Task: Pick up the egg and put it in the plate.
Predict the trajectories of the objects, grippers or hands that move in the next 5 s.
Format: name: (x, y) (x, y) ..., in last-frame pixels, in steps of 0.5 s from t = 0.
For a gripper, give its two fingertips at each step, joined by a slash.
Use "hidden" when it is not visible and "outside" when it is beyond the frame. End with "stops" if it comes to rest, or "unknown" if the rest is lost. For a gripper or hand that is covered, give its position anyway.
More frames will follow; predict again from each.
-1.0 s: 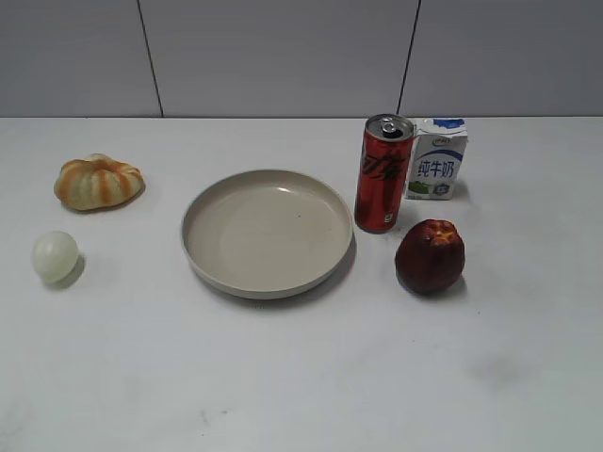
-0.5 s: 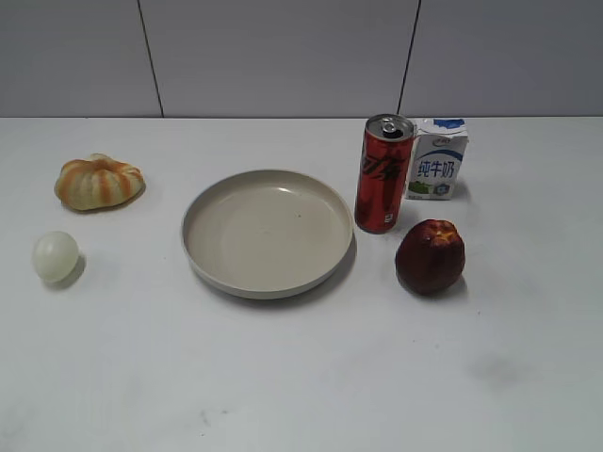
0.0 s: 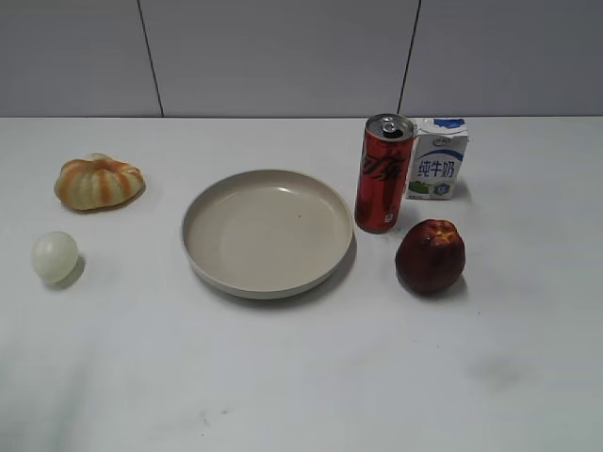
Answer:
white egg: (55, 256) (55, 256) (55, 256) (98, 205) (142, 154) (254, 170) (259, 229) stops
robot's left gripper: outside outside/(48, 185) (27, 258)/(81, 261) (47, 269)/(89, 270) (98, 175)/(132, 182) (260, 178)/(288, 193) (248, 222)/(289, 246) (158, 152)/(205, 168) outside outside outside

